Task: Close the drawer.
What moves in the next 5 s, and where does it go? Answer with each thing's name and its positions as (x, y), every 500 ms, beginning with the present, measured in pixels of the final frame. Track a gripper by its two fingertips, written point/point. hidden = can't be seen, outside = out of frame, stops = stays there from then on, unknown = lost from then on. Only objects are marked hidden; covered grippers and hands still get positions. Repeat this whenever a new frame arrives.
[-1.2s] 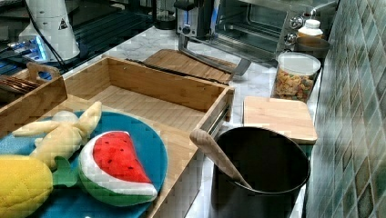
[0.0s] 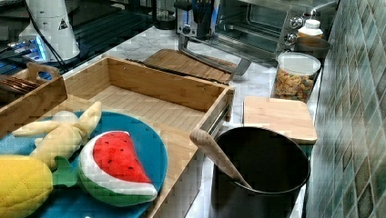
wooden drawer with black handle: (151, 102) (151, 102) (151, 102) (151, 102) (151, 102) (144, 108) (137, 113) (128, 121) (109, 139) (101, 146) (101, 146)
black robot gripper: (200, 13)/(204, 14) (195, 37)/(199, 38) (189, 59)/(194, 60) (188, 67)/(192, 67) (186, 74)/(190, 75) (179, 79)/(184, 80) (173, 84)/(177, 85) (164, 92)/(168, 93) (144, 110)/(149, 111) (136, 117)/(142, 119) (136, 117)/(142, 119)

